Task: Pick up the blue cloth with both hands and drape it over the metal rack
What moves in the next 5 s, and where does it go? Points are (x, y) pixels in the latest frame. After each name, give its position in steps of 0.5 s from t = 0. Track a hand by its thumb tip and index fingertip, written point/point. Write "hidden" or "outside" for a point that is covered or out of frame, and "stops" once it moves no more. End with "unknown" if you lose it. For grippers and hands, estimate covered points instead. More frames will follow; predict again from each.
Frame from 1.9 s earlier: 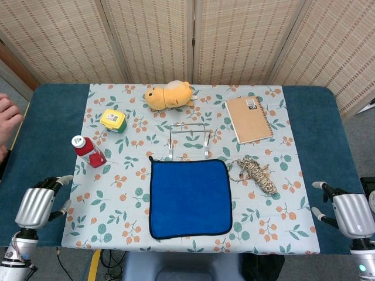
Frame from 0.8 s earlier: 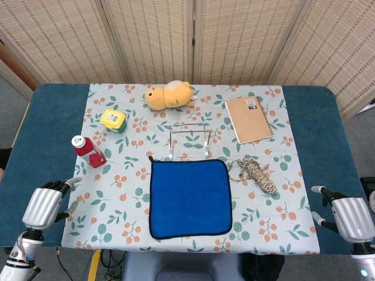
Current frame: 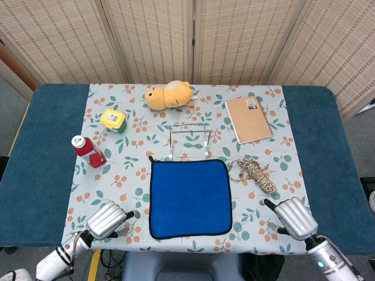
left robot hand: (128, 230)/(138, 216) (139, 237)/(149, 226) (147, 238)/(156, 228) (153, 238)/(159, 230) (157, 235)/(160, 231) (157, 233)/(159, 231) (155, 231)/(157, 228) stops
right robot hand: (270, 224)/(261, 203) (252, 231)/(241, 211) (246, 232)/(234, 213) (246, 232)/(235, 213) (246, 231)/(235, 212) (247, 231)/(236, 211) (243, 231)/(232, 213) (235, 230)/(224, 217) (228, 228)/(219, 218) (225, 225)/(218, 217) (223, 223)/(219, 218)

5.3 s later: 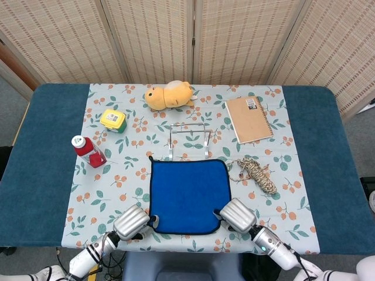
blue cloth with gray back: (190, 197) (189, 194) (190, 183) (193, 169) (193, 152) (193, 141) (190, 134) (187, 132) (185, 133) (186, 136) (189, 143)
left robot hand: (153, 228)/(155, 226) (152, 217)/(155, 215) (160, 188)/(162, 185) (164, 156)/(166, 153) (161, 131)/(163, 128) (160, 113)/(162, 110) (154, 102)/(156, 98) (150, 98)/(151, 95) (148, 100)/(149, 97) (145, 102)/(147, 90) (139, 112)/(141, 81)
right robot hand: (221, 221)/(220, 218) (221, 215)/(220, 212) (225, 195)/(224, 191) (231, 169)/(232, 164) (234, 150)/(234, 145) (233, 132)/(233, 128) (228, 121)/(228, 117) (220, 116)/(221, 112) (215, 115)/(215, 111) (217, 117)/(215, 101) (226, 123)/(221, 89)

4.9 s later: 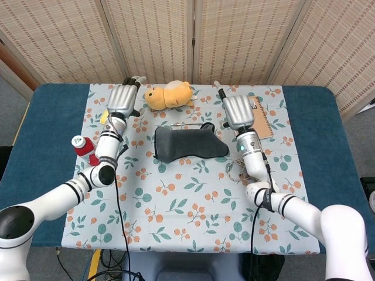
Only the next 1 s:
left robot hand: (144, 109)/(145, 78) (119, 123)/(122, 91) (75, 143)/(74, 116)
right robot hand: (221, 122)/(216, 83) (247, 128)/(244, 114) (288, 160)/(287, 146)

